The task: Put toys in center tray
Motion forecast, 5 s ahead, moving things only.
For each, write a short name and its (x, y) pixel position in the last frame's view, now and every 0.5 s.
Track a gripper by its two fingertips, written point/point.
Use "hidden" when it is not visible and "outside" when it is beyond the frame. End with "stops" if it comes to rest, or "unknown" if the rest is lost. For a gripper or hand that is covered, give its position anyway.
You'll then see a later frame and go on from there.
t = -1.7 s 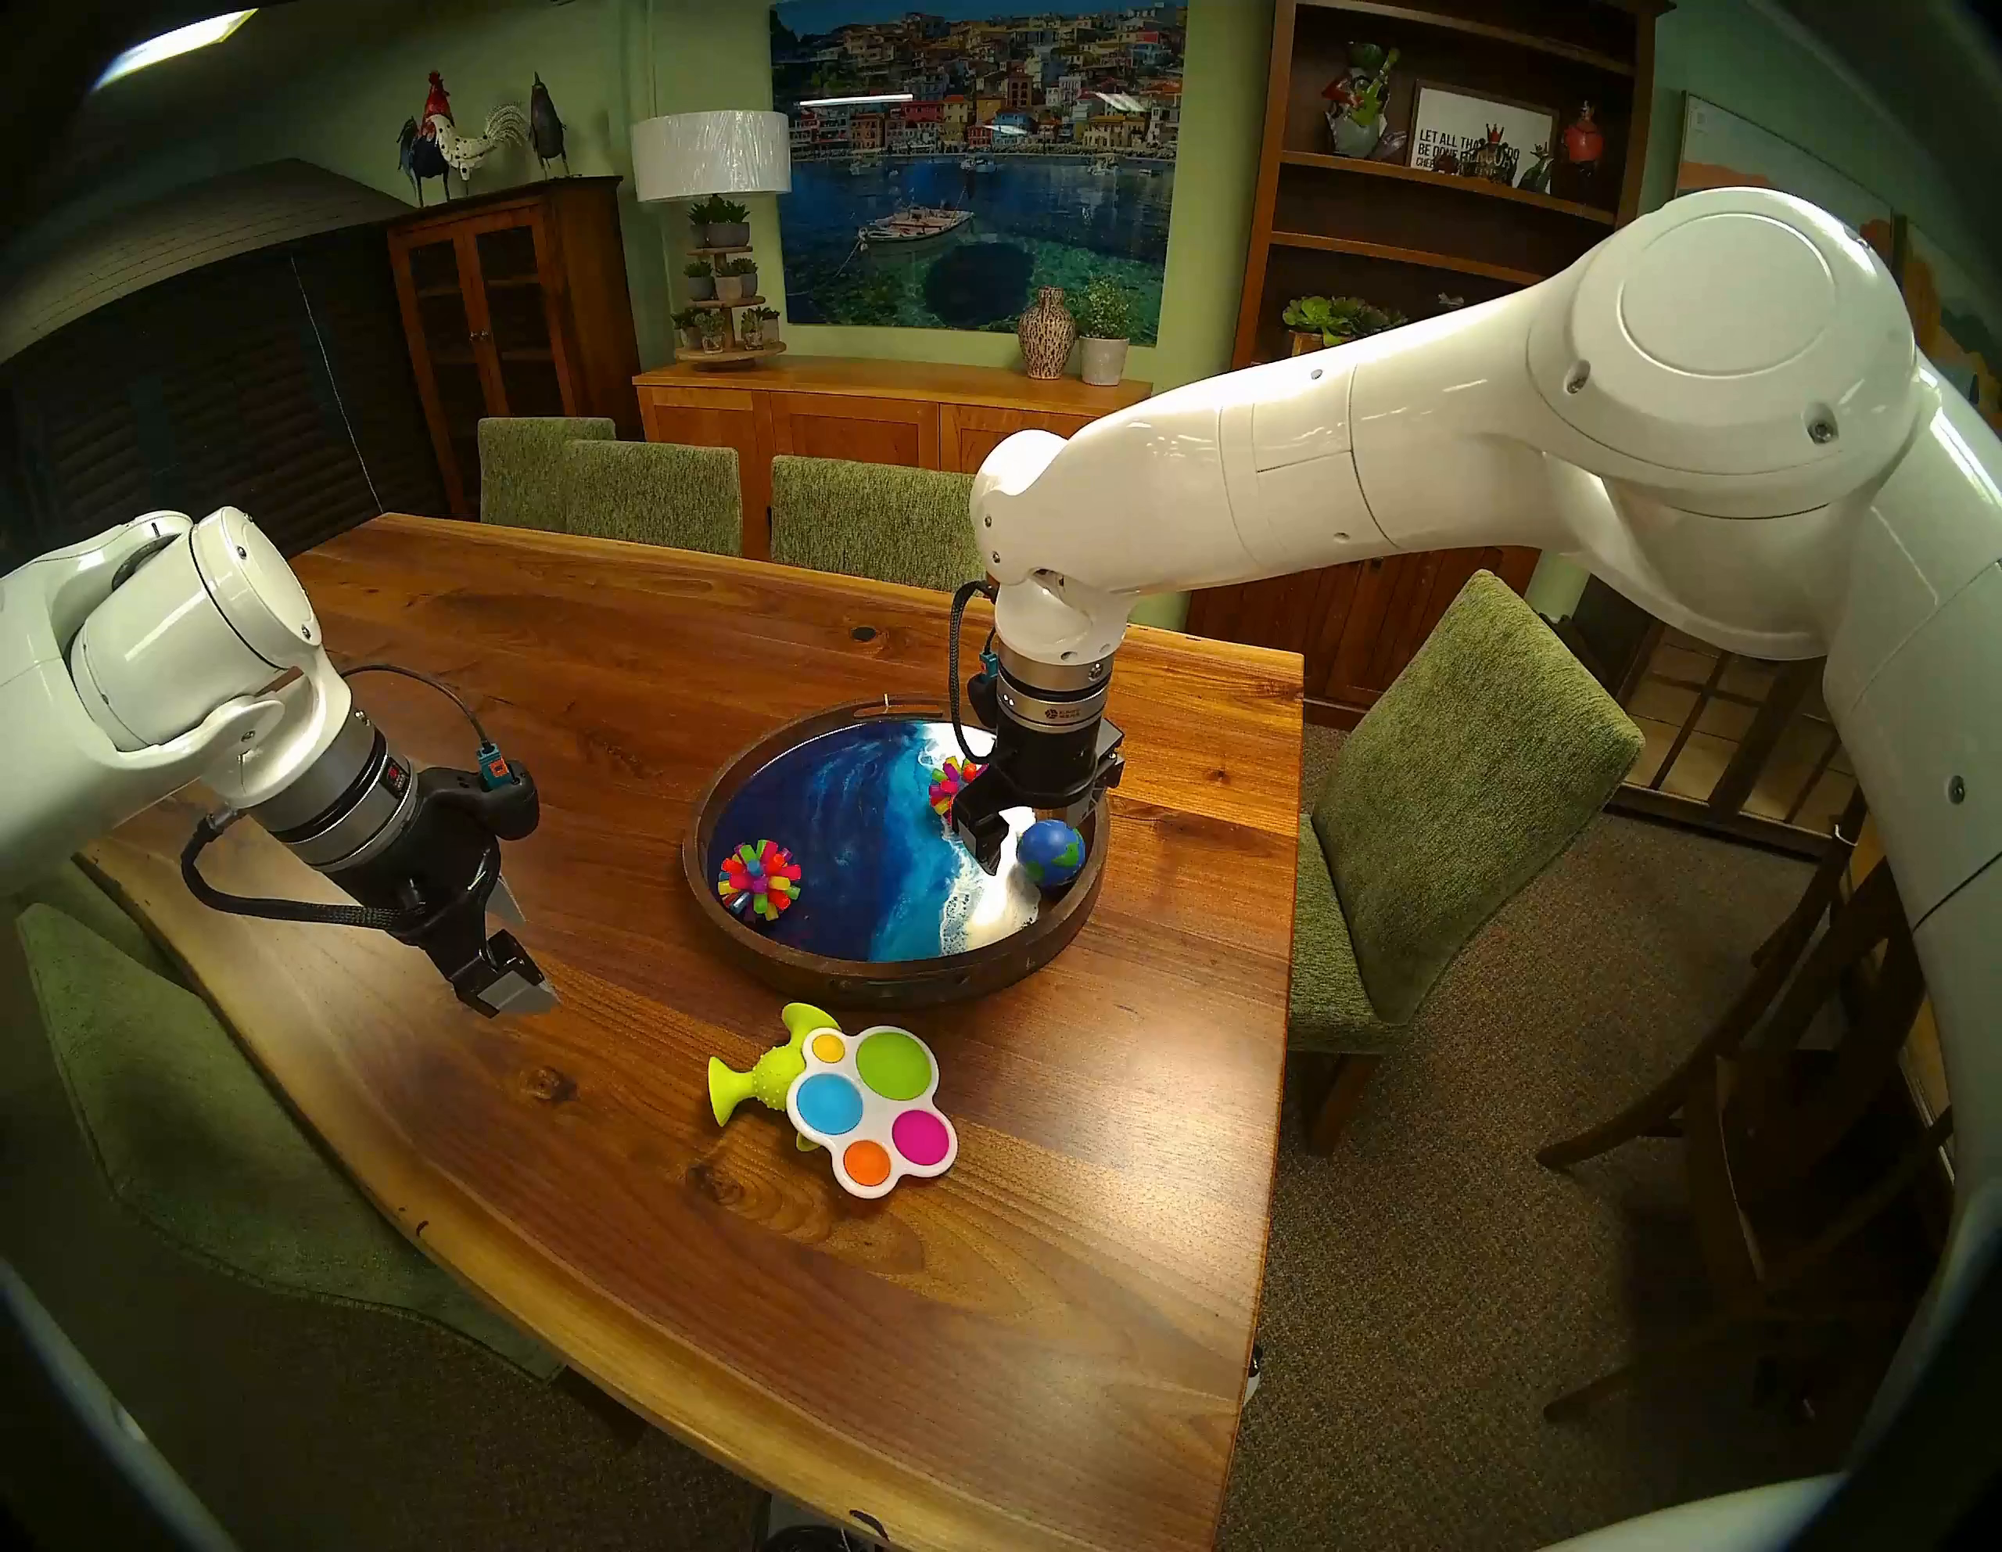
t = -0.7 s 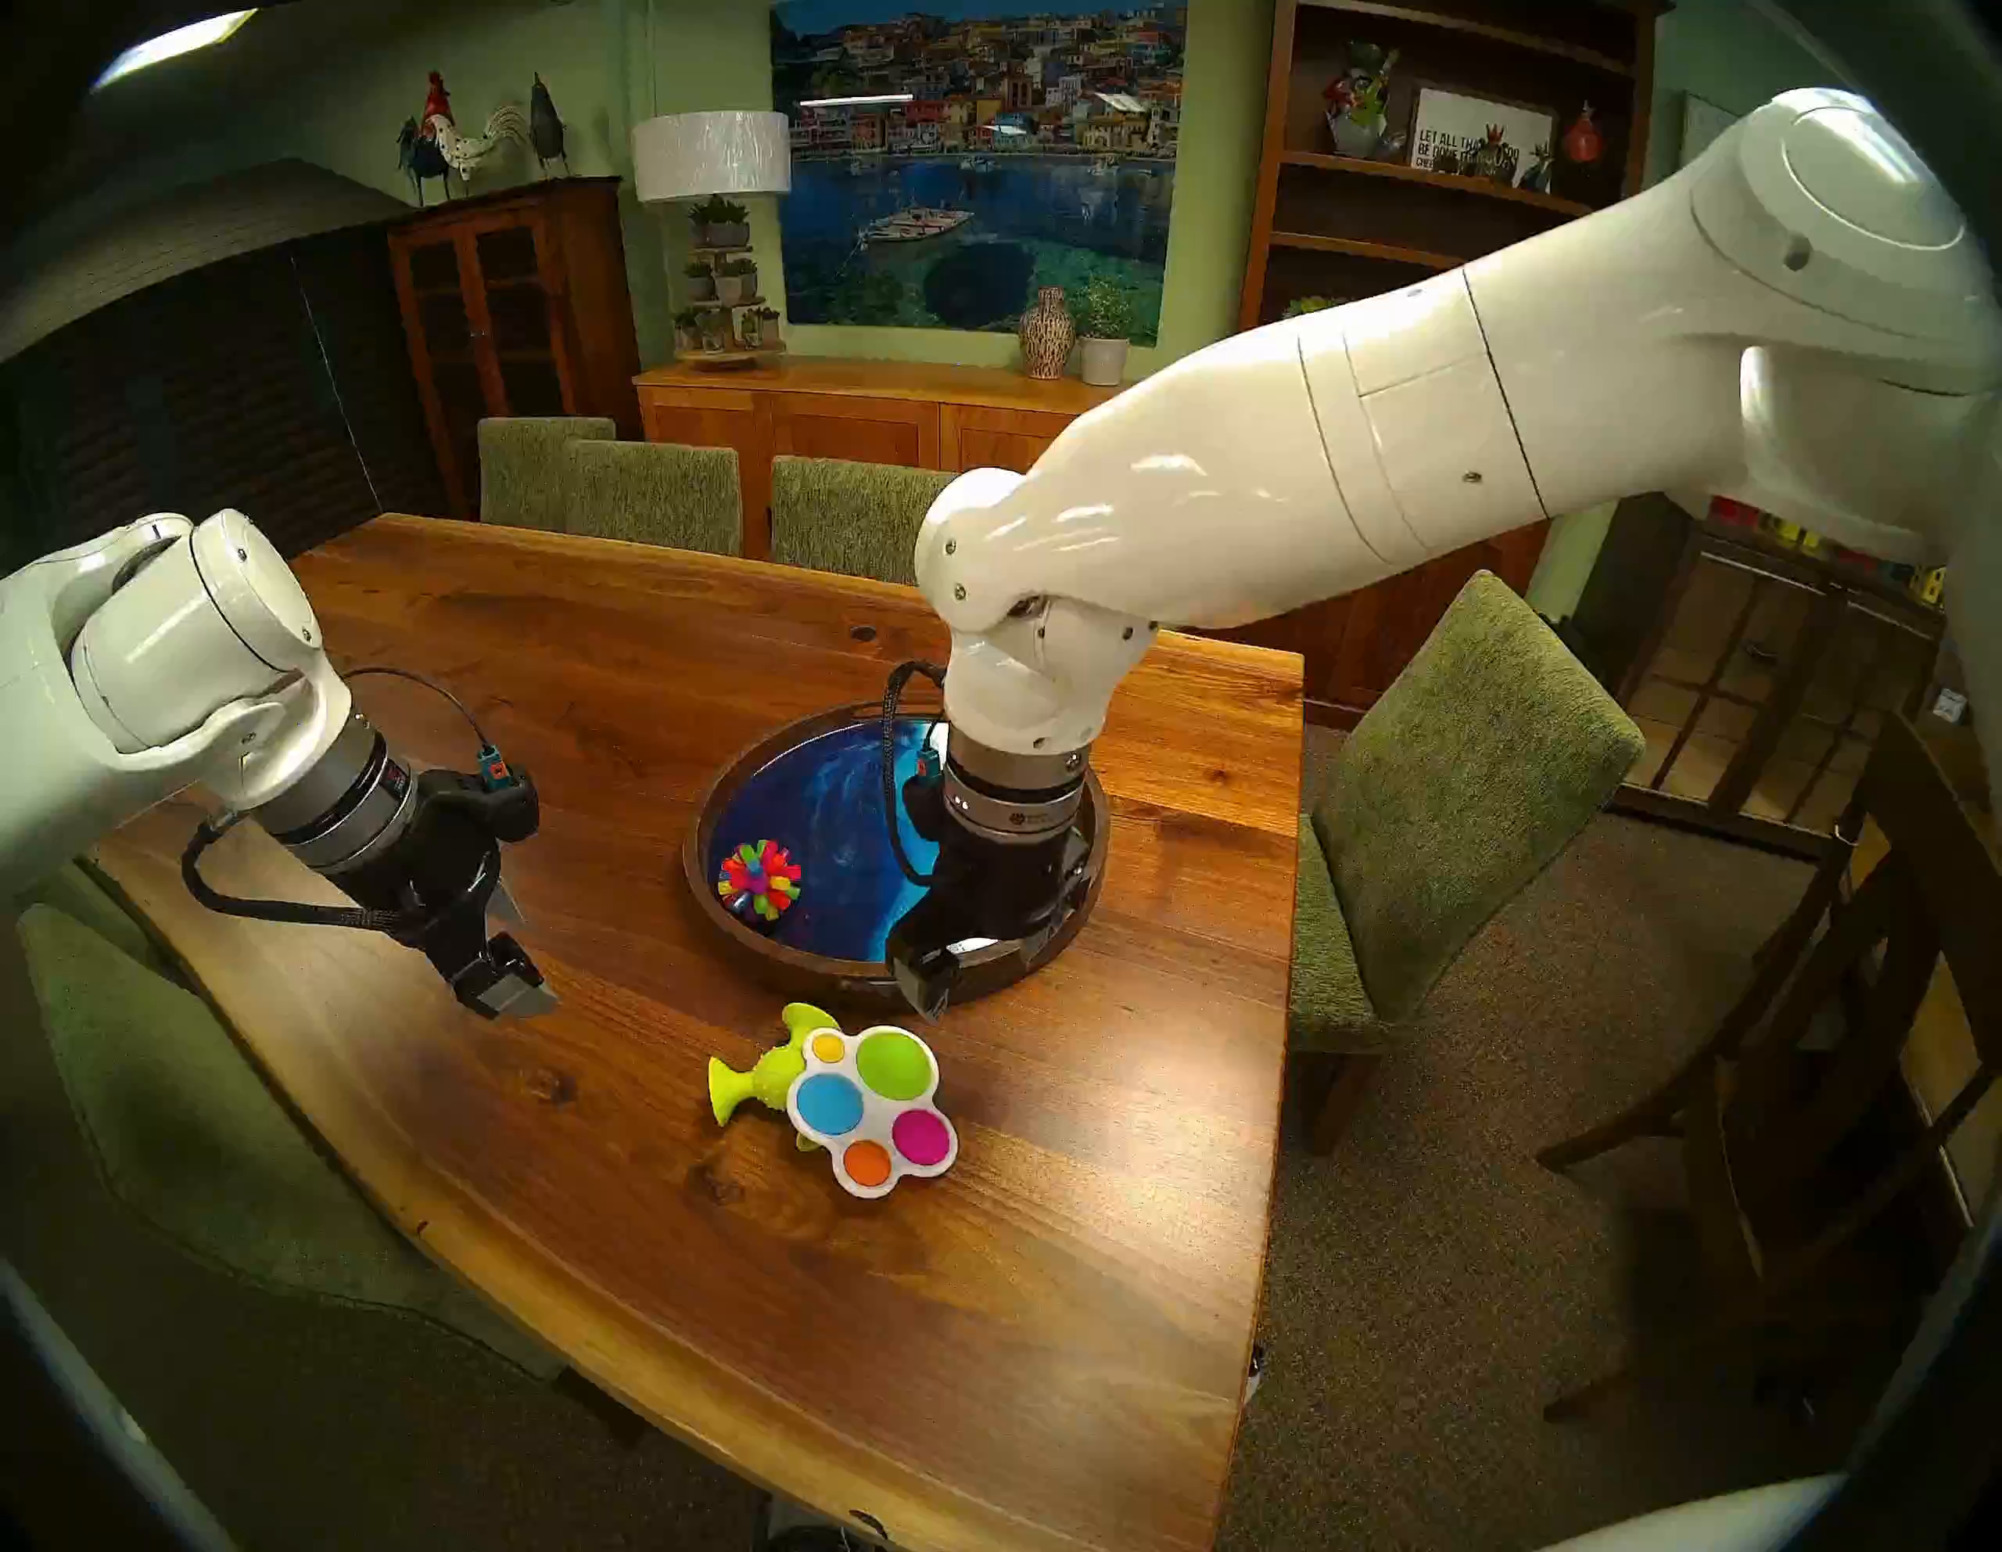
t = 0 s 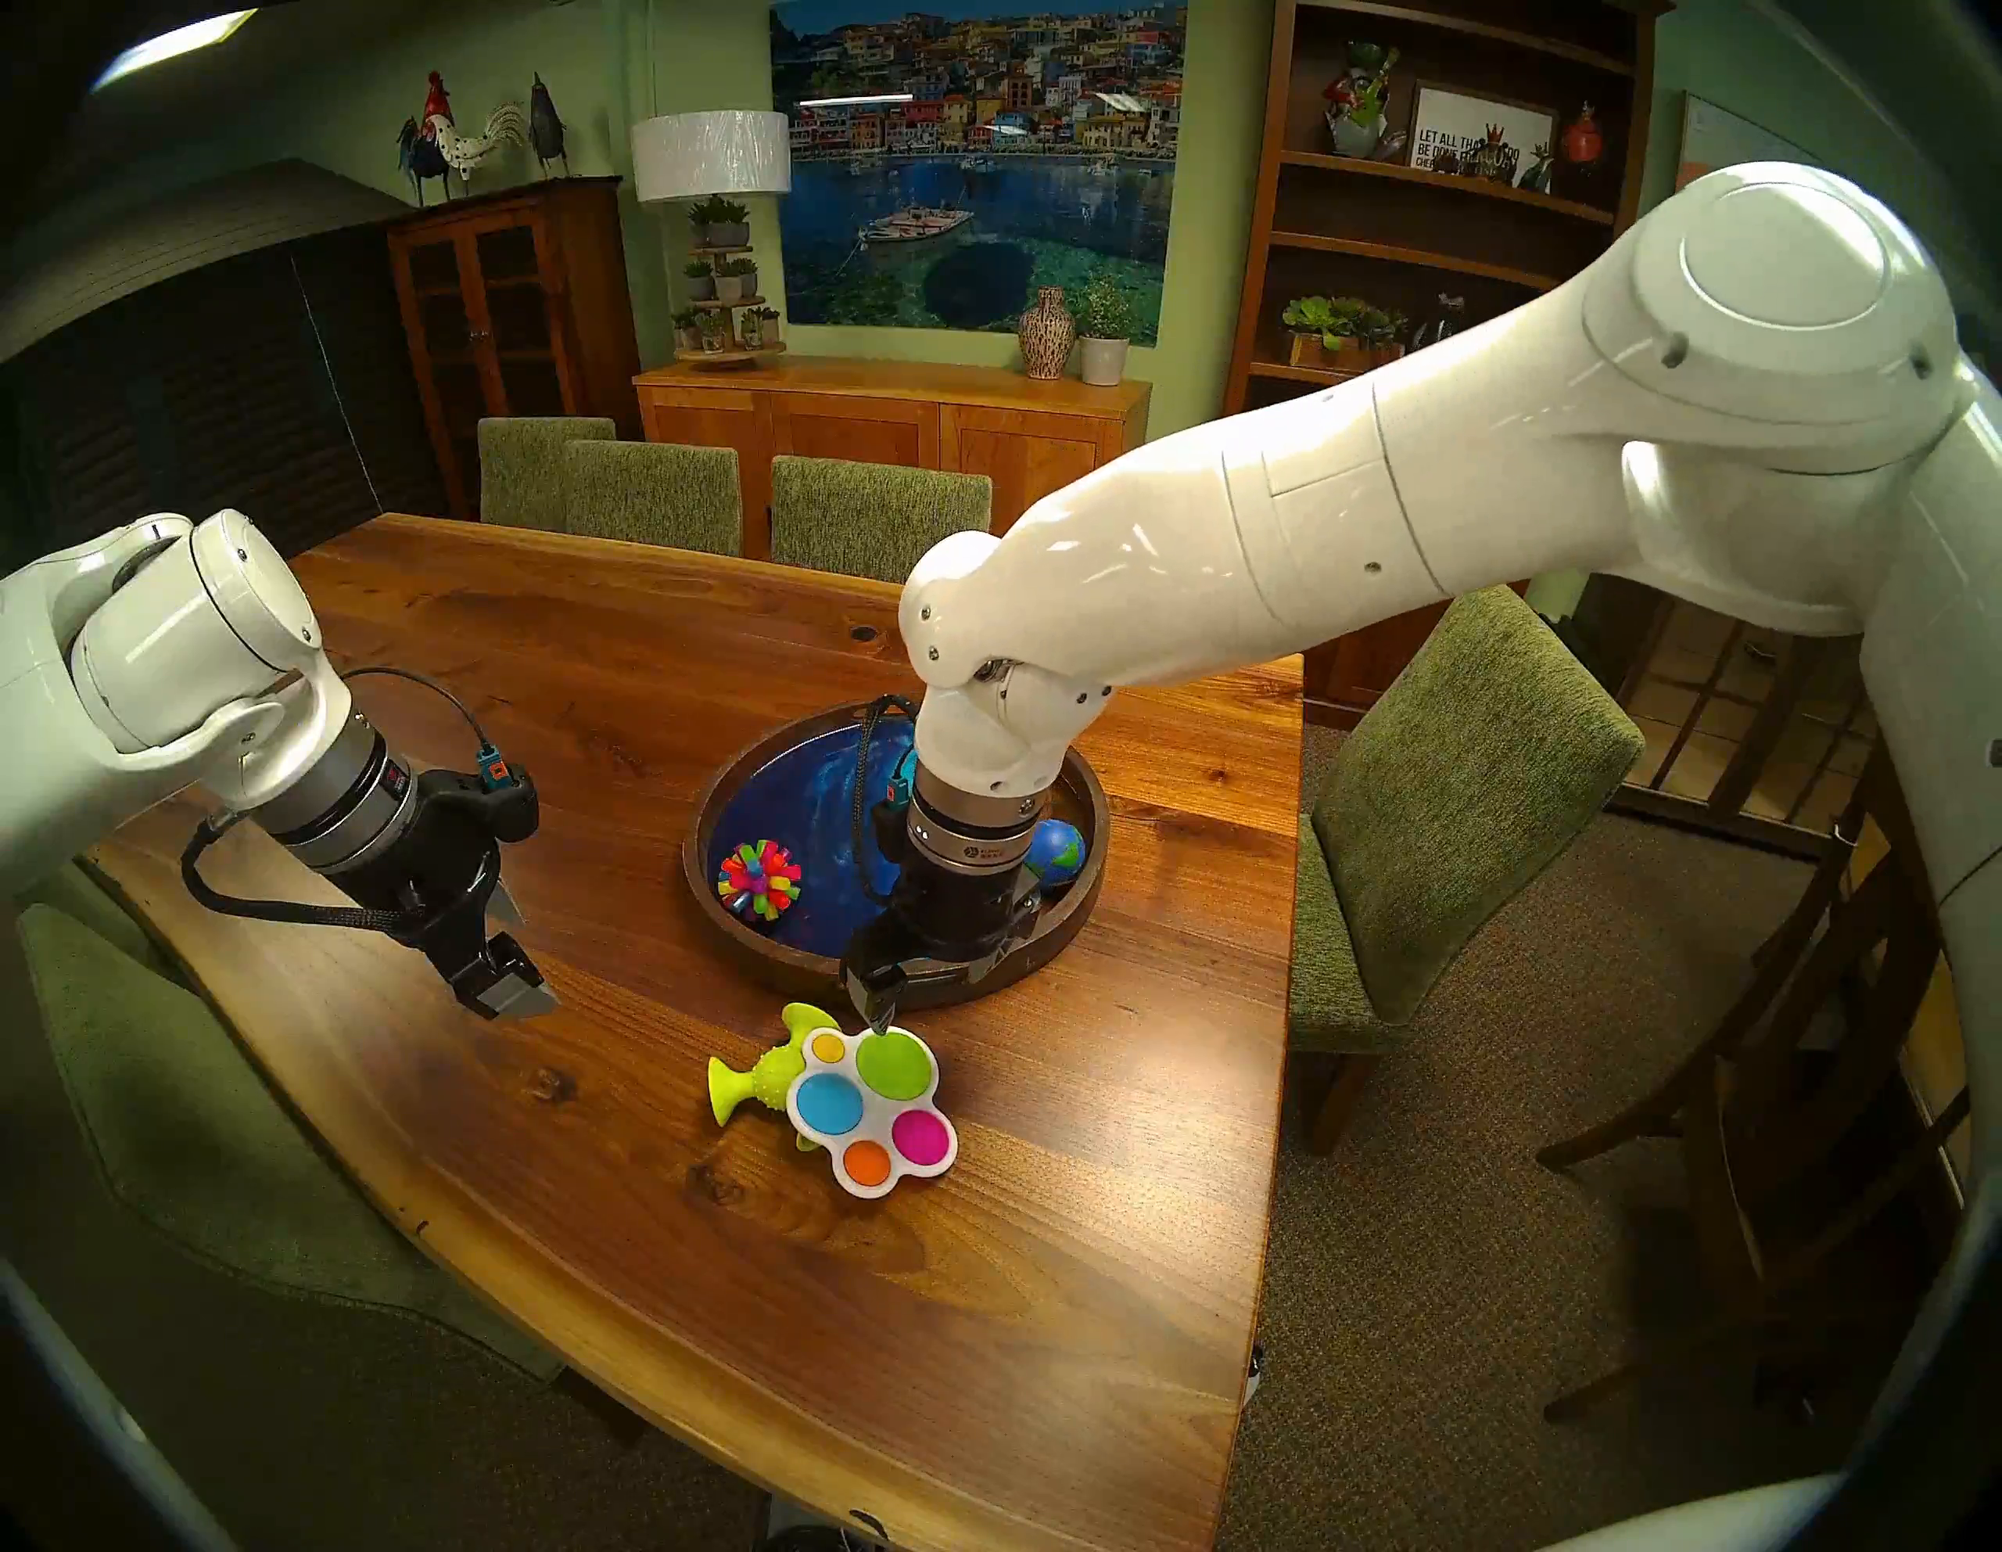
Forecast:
white pop fidget toy with colored bubbles: (873, 1108) (873, 1108) (873, 1108) (873, 1108) (878, 1108) (889, 1115) (922, 1012) (937, 937) (948, 876) (932, 897) (932, 901)
robot's right gripper: (978, 953)/(890, 999) (965, 987)/(878, 1030) (960, 1003)/(875, 1044) (953, 1001)/(869, 1040) (943, 1010)/(885, 1036) (925, 1030)/(923, 1031) (957, 918)/(954, 919) (971, 825)/(969, 826) (968, 812)/(966, 812) (969, 801)/(965, 802) (1015, 772)/(934, 792)

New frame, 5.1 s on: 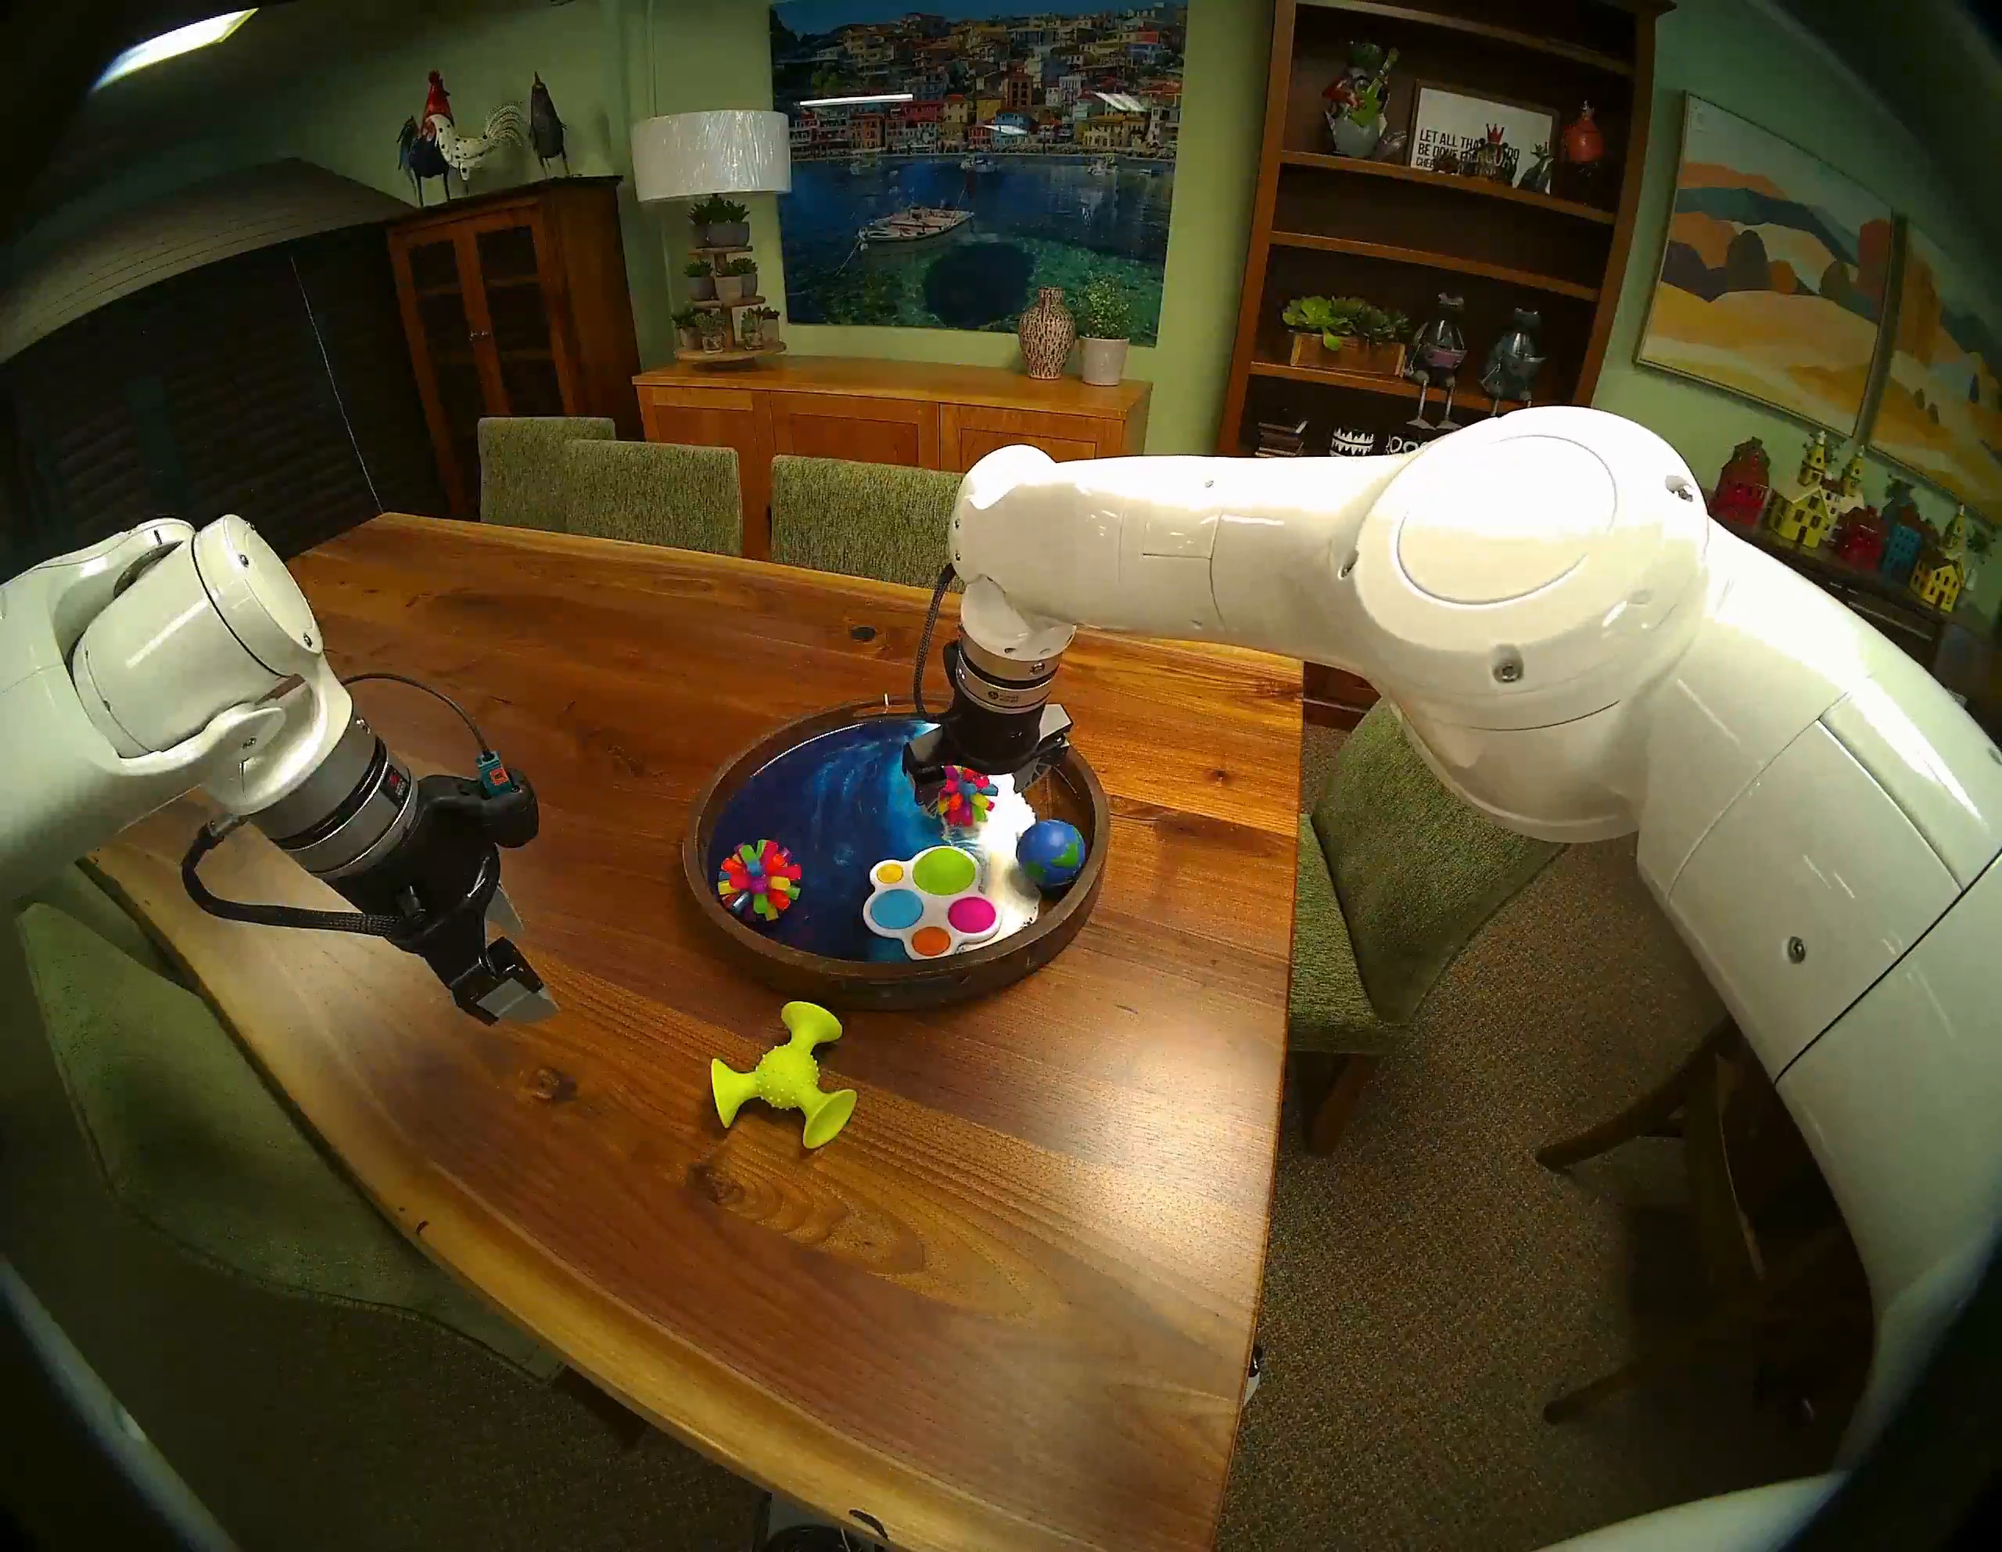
robot's left gripper: (490, 904)/(522, 983) (490, 904)/(522, 982) (490, 904)/(522, 982) (490, 904)/(522, 983) (495, 903)/(526, 984) (561, 939)/(582, 1033) (638, 949)/(648, 1050) (703, 934)/(714, 1030) (752, 940)/(769, 1027) (775, 933)/(801, 1010) (780, 913)/(810, 988)
robot's right gripper: (1019, 767)/(939, 789) (1040, 790)/(963, 820) (1062, 775)/(985, 808) (1059, 762)/(980, 797) (1082, 773)/(1004, 813) (1103, 768)/(1024, 809) stops

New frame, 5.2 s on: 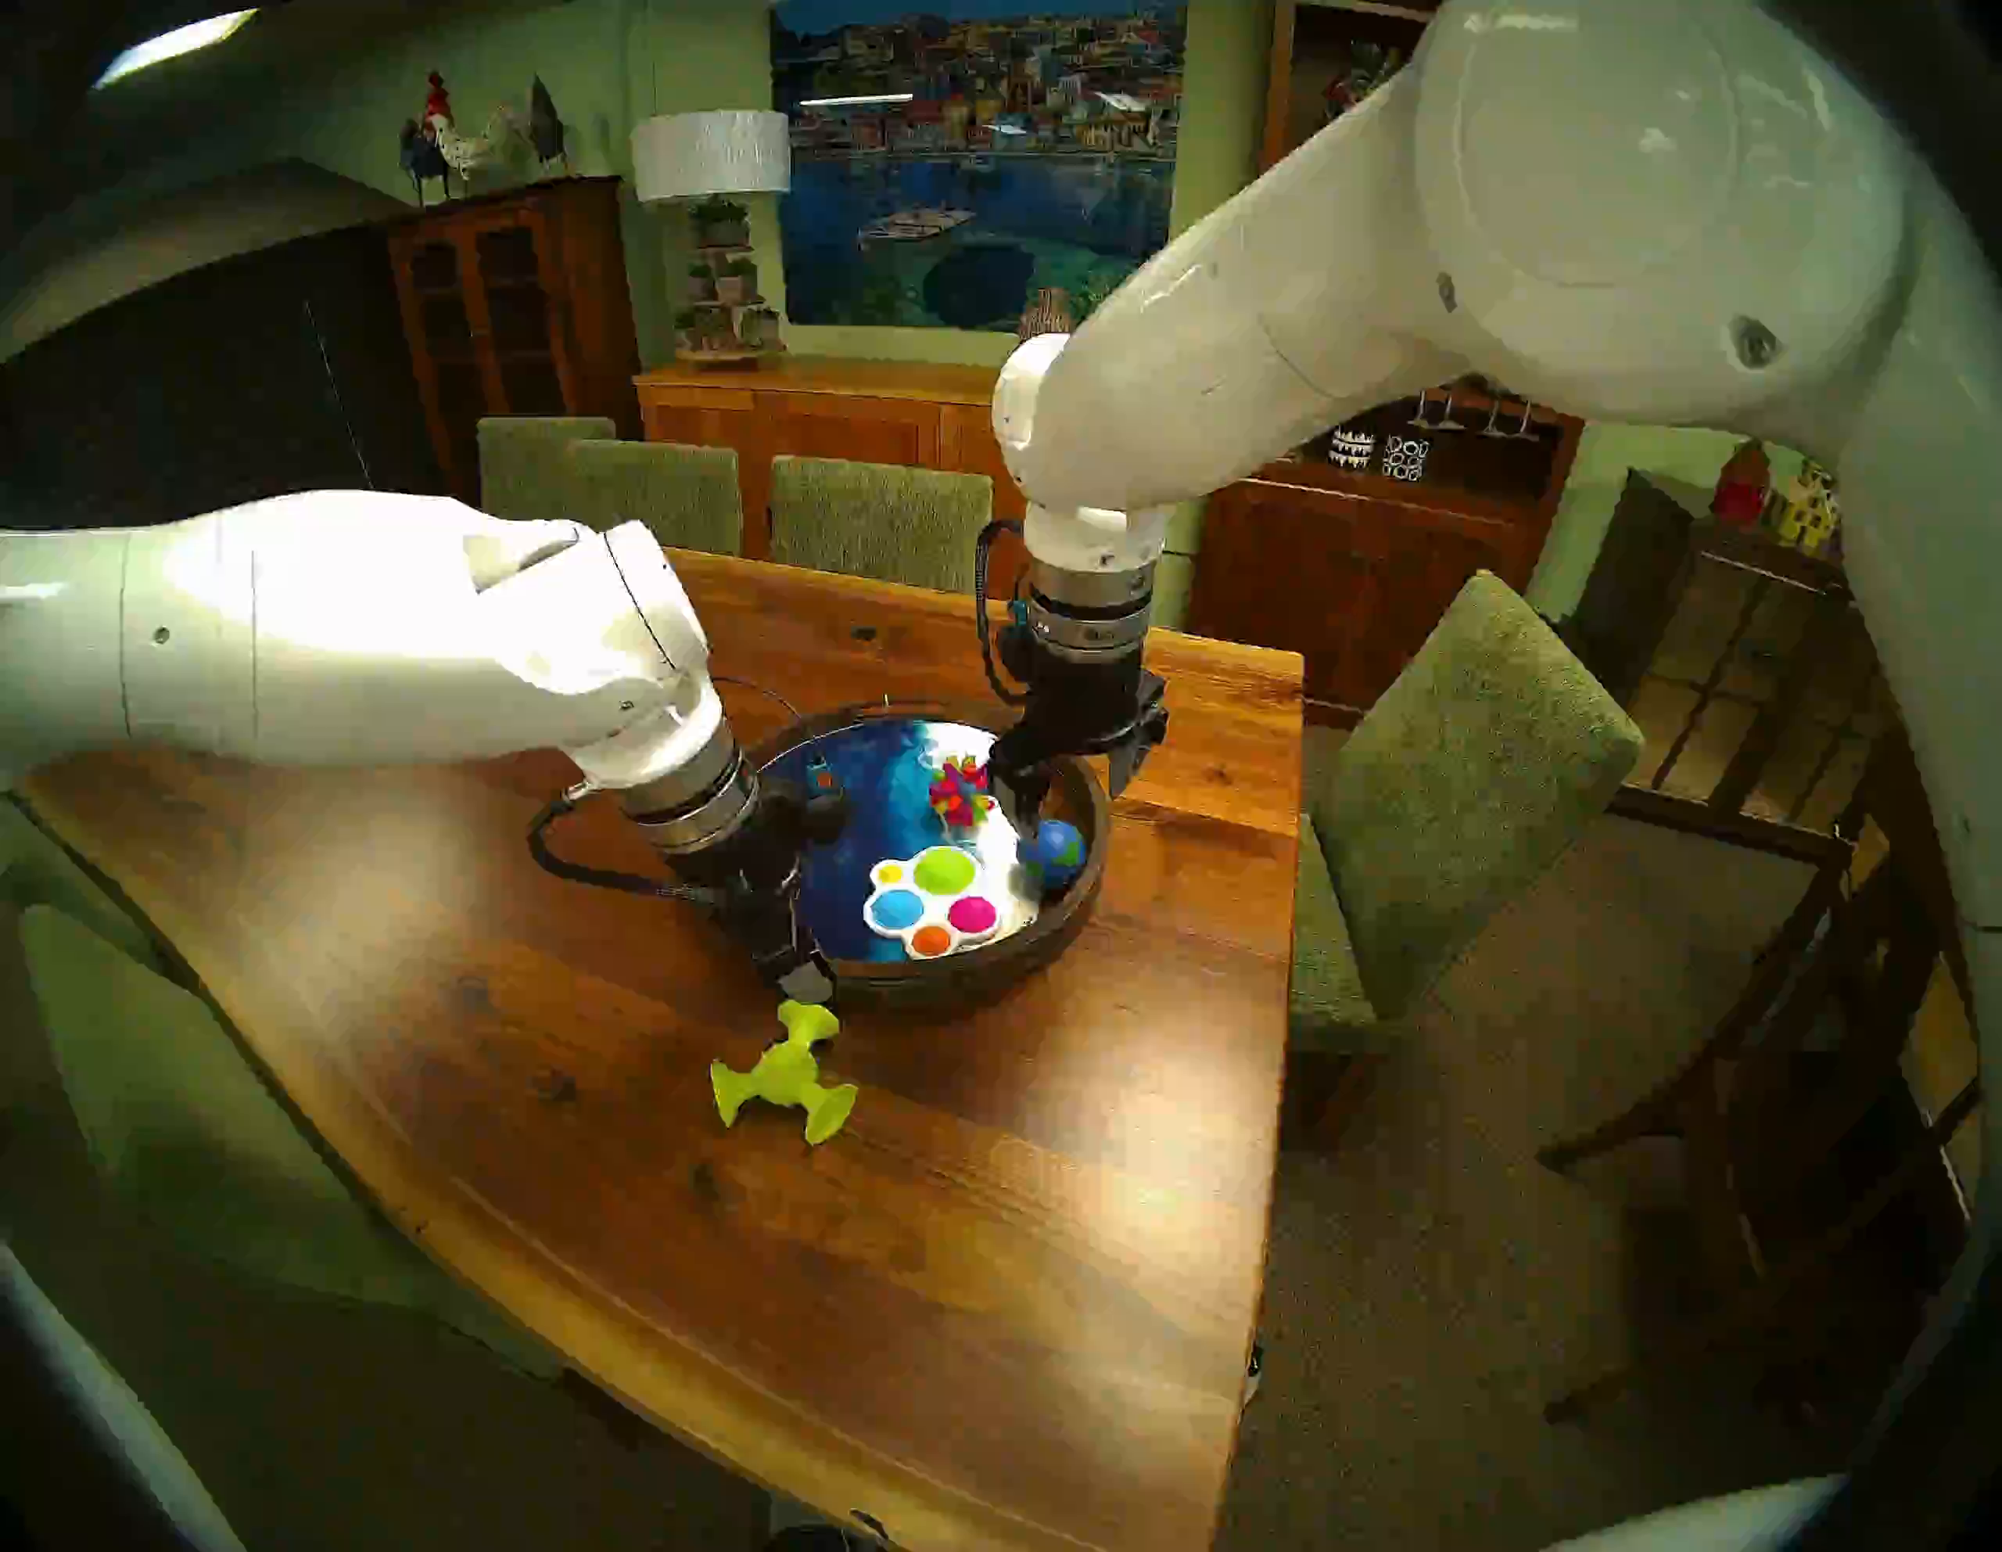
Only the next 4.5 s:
lime green suction cup toy: (785, 1076) (785, 1076) (785, 1076) (785, 1076) (798, 1064) (817, 1022) (811, 943) (815, 886) (829, 874) (850, 891)
robot's left gripper: (774, 895)/(805, 970) (725, 952)/(748, 1038) (723, 958)/(748, 1045) (736, 988)/(763, 1075) (748, 1021)/(765, 1077) (765, 1038)/(767, 1043) (748, 917)/(750, 920) (761, 857)/(763, 861) (804, 856)/(806, 859) (820, 860)/(827, 869)
robot's right gripper: (1117, 760)/(1038, 805) (1120, 757)/(1041, 801) (1123, 754)/(1045, 799) (1154, 736)/(1079, 785) (1164, 734)/(1089, 784) (1147, 744)/(1071, 791) (1138, 750)/(1060, 796) (1139, 750)/(1062, 796) (1141, 750)/(1064, 796) (1156, 742)/(1080, 790)

